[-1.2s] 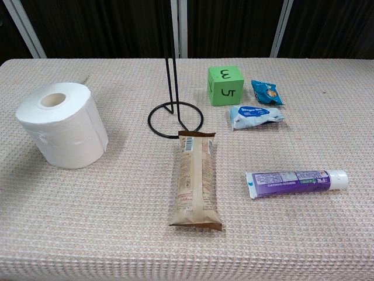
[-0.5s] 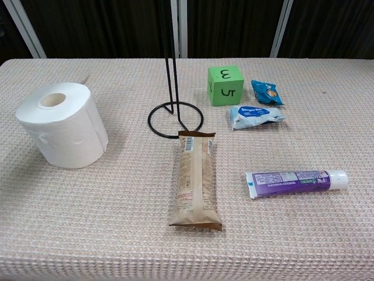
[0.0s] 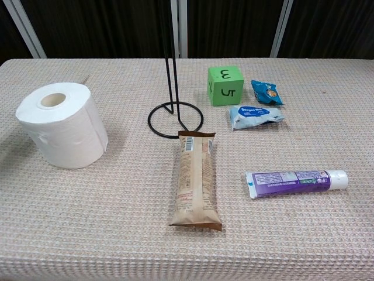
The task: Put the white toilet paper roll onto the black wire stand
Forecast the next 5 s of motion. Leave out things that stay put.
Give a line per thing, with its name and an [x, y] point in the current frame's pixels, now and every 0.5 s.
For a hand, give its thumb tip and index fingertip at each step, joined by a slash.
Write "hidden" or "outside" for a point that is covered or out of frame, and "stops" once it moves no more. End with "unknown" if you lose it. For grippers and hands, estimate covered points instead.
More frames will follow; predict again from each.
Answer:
white toilet paper roll: [63, 125] [63, 125] [63, 125] [66, 125] [68, 121] [57, 84] [39, 7] hidden hidden hidden [161, 11]
five-fingered robot hand: outside [6, 134]/[16, 86] [28, 135]/[35, 83] [58, 136]/[60, 79] [69, 139]/[67, 73] [54, 103]/[53, 47] [27, 17]/[28, 0] outside outside outside outside

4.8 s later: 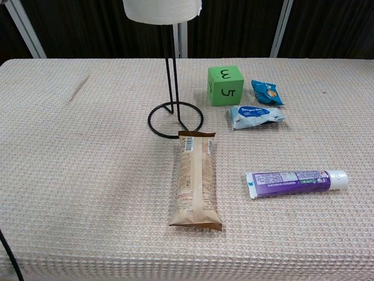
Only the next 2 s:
white toilet paper roll: [160, 0] [161, 27] [162, 41] [169, 75] [174, 95]
five-fingered robot hand: outside [164, 43]/[157, 0] [162, 52]/[155, 0] [149, 43]/[137, 0] outside

